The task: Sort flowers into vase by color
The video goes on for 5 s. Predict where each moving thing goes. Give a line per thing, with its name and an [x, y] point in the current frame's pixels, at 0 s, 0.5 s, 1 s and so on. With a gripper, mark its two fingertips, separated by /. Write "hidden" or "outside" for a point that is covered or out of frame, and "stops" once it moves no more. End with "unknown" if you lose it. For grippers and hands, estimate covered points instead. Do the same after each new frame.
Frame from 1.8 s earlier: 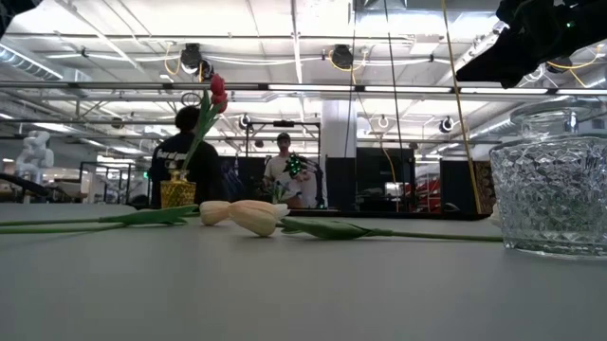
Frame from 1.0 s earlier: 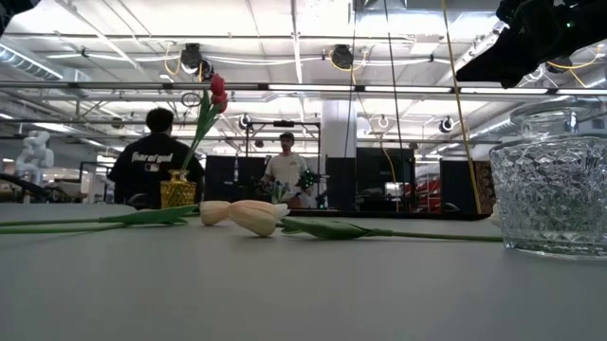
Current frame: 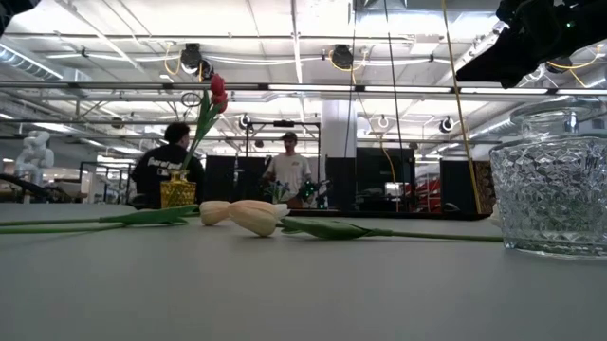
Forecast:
robot's left gripper: outside outside outside outside outside outside [146, 31]/[137, 23] [175, 61]/[173, 57] [197, 98]/[197, 95] [185, 134]/[187, 135] [158, 161]/[157, 159]

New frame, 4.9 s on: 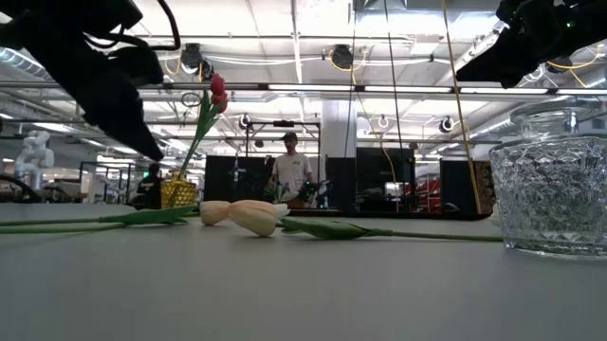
peach tulip with green stem: [142, 217] [142, 217] [142, 217] [142, 217] [142, 217] [142, 217] [142, 217] [142, 217] [142, 217] [142, 217] [160, 173]
robot's left gripper: [161, 159]/[161, 158] [144, 167]/[143, 162] [124, 202]/[124, 200] [119, 206]/[120, 201] [119, 207]/[122, 202] [132, 203]/[134, 200] [136, 211]/[142, 206] [136, 224]/[142, 221] [133, 226]/[138, 223] [133, 226]/[133, 225] [157, 197]/[157, 197]

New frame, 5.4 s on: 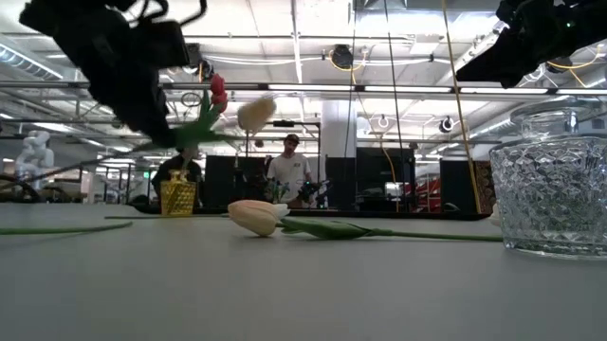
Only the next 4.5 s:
peach tulip with green stem: [173, 140] [147, 77] hidden hidden hidden hidden hidden hidden hidden hidden
robot's left gripper: [172, 144]/[172, 143] [156, 80]/[155, 79] outside outside outside outside outside outside stops

